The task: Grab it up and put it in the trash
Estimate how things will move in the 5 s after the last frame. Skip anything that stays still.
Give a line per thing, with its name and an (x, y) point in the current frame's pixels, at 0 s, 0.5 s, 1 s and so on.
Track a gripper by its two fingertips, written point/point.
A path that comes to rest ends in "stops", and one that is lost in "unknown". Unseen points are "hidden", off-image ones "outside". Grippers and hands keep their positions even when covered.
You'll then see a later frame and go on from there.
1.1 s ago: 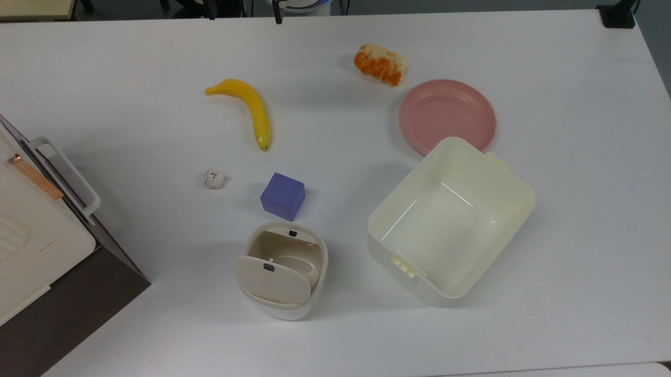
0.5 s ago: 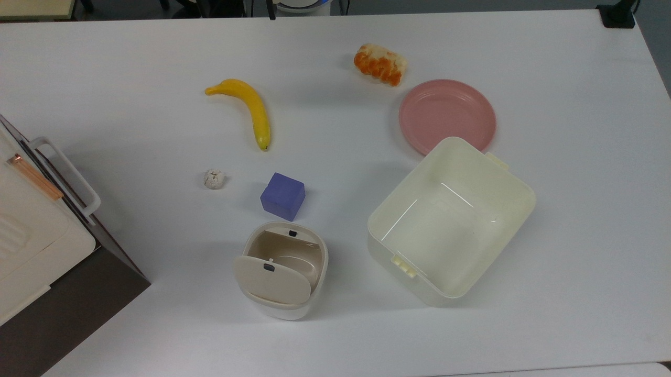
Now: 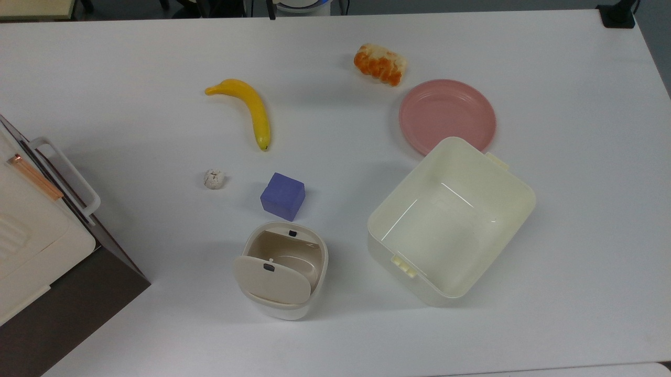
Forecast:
crumpled white paper ball: (214, 179) (214, 179) (214, 179) (214, 179) (214, 179) (214, 179) (214, 179) (213, 177) (208, 176) (197, 159) (221, 153)
gripper: (207, 15)/(269, 16) (206, 15)/(267, 18) (204, 58)/(251, 78) (172, 109)/(217, 131) (169, 166)/(211, 186) (177, 174)/(220, 193) (191, 162)/(234, 178) (199, 163)/(231, 174) (211, 169)/(216, 170) (183, 139)/(189, 141) (231, 152)/(236, 155)

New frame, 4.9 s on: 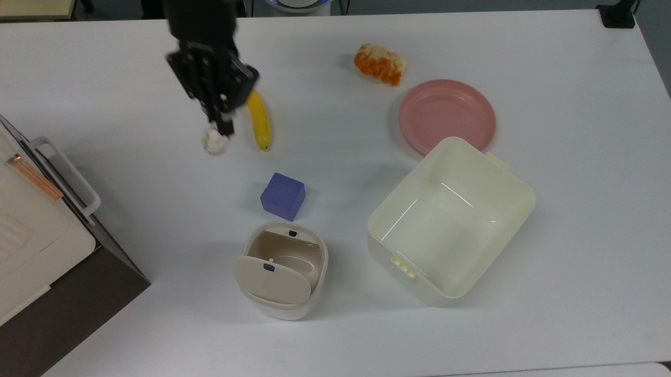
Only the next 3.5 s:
crumpled white paper ball: (215, 139) (248, 203) (273, 232) (281, 247) hidden hidden hidden hidden
gripper: (221, 137)/(226, 139) (248, 200)/(253, 204) (281, 222)/(286, 226) (273, 211)/(301, 233) (262, 140)/(314, 164) outside/(258, 10) outside (202, 8)/(263, 17)

